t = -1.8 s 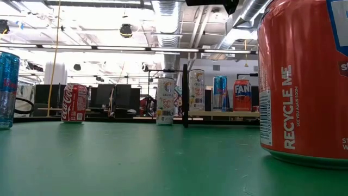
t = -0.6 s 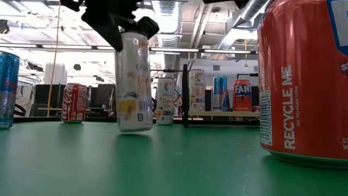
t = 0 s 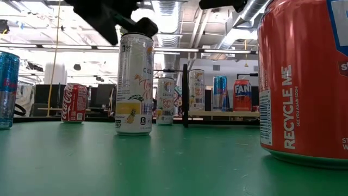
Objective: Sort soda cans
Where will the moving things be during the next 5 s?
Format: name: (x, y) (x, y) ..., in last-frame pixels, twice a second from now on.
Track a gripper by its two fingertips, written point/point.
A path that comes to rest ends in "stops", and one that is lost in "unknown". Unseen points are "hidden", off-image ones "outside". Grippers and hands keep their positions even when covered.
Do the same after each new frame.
white Celsius can: (134, 84) (134, 84) (134, 84) (135, 84) (137, 84) (153, 80) (203, 64) (208, 76) (203, 84) (200, 85) (199, 87)
robot's left gripper: (149, 60)/(121, 47) (106, 18)/outside (68, 15)/outside (64, 17)/outside (66, 25)/(42, 9) (64, 23)/(40, 7) stops
robot's right gripper: (202, 12)/(202, 13) (190, 4)/(190, 5) (148, 0)/(151, 16) (126, 34)/(135, 49) (127, 45)/(135, 57) (148, 39)/(154, 48) (202, 33)/(211, 38) (199, 65)/(213, 67) (195, 68)/(209, 71) (193, 69)/(206, 72) (191, 72)/(204, 74)

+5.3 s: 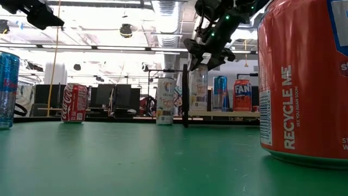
blue and silver Red Bull can: (1, 90) (1, 90) (1, 90) (1, 90) (1, 90) (1, 90) (1, 90) (1, 90) (1, 90) (1, 90) (47, 45)
robot's left gripper: (64, 23)/(40, 6) (64, 23)/(40, 6) (64, 23)/(40, 6) (64, 23)/(40, 6) (64, 23)/(40, 6) (64, 23)/(40, 6) (63, 22)/(38, 1) (49, 43)/(5, 17) (31, 65)/outside (22, 78)/outside (51, 42)/(28, 33)
robot's right gripper: (191, 73)/(203, 75) (189, 73)/(204, 75) (189, 51)/(204, 55) (200, 68)/(200, 68) (200, 74)/(200, 74) (201, 75)/(202, 75) (194, 68)/(194, 69) (194, 56)/(194, 56) (194, 55)/(195, 55) (194, 57)/(195, 57) (203, 51)/(203, 52)

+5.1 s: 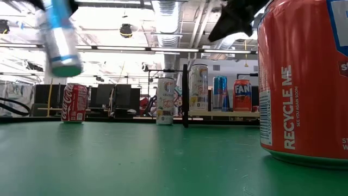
blue and silver Red Bull can: (59, 34) (178, 38) (196, 83) (201, 93) (201, 93) (201, 93) (201, 93) (201, 93) (202, 93) (215, 77) (225, 71)
robot's left gripper: (71, 25)/(50, 14) (183, 27)/(174, 18) (205, 69)/(196, 63) (206, 67)/(192, 56) (139, 17)/outside (87, 23)/(59, 1) (71, 22)/outside stops
robot's right gripper: (208, 45)/(209, 46) (239, 30)/(239, 30) (241, 33)/(242, 34) (241, 33)/(241, 33) (222, 13)/(222, 15) (191, 10)/(191, 17) (195, 41)/(193, 55) (198, 52)/(194, 64) (199, 75)/(196, 81) (204, 66)/(203, 70) (225, 51)/(232, 55)

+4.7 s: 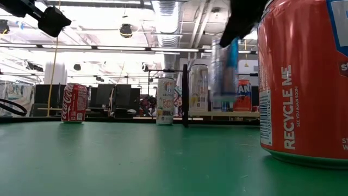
blue and silver Red Bull can: (225, 67) (226, 74) (227, 81) (227, 87) (226, 90) stops
robot's right gripper: (219, 53)/(219, 57) (225, 63)/(234, 66) (218, 77)/(230, 78) (219, 76)/(231, 78) (217, 83)/(229, 83) (214, 83)/(228, 84) (212, 71)/(229, 73) (216, 53)/(225, 58) outside outside outside/(257, 15)

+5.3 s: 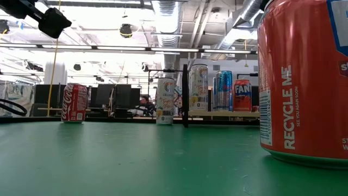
red strawberry Fanta can: (318, 79) (317, 79) (303, 79) (285, 77) (267, 74) (254, 78) (250, 88) (250, 93) stops
robot's right gripper: outside/(263, 23) (323, 0)/(273, 39) (317, 37)/(269, 60) (288, 12)/(263, 37) (258, 36)/(255, 38) (251, 67)/(257, 66) (243, 77)/(251, 77) (242, 80)/(250, 80) (243, 83)/(251, 83) (240, 77)/(250, 78) (247, 66)/(251, 69)

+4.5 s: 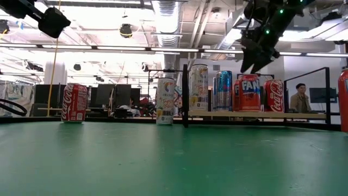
robot's left gripper: (70, 23)/outside (70, 23)/outside (70, 23)/outside (70, 23)/outside (70, 23)/outside (73, 11)/outside outside outside outside outside (82, 4)/outside
robot's right gripper: (240, 77)/(250, 78) (247, 66)/(251, 69) (255, 79)/(255, 79) (253, 80)/(253, 80) (253, 89)/(253, 89) (256, 56)/(256, 56) (252, 17)/(252, 17) (243, 35)/(243, 36) (239, 42)/(239, 42) (239, 42)/(239, 42) (255, 16)/(254, 16)

